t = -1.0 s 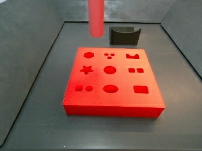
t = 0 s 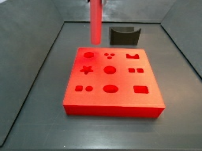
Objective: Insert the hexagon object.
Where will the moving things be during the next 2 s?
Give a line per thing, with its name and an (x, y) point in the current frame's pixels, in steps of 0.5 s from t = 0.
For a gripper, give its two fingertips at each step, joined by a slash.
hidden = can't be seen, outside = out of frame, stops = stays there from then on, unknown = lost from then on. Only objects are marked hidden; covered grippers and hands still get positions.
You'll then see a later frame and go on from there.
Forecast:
red hexagonal peg: (96, 17) (94, 25) (91, 31) (87, 32) (90, 37)
robot gripper: (88, 2)/(104, 5) (86, 12)/(101, 15) (83, 20)/(97, 23) (79, 21)/(93, 25) (82, 26)/(96, 29)

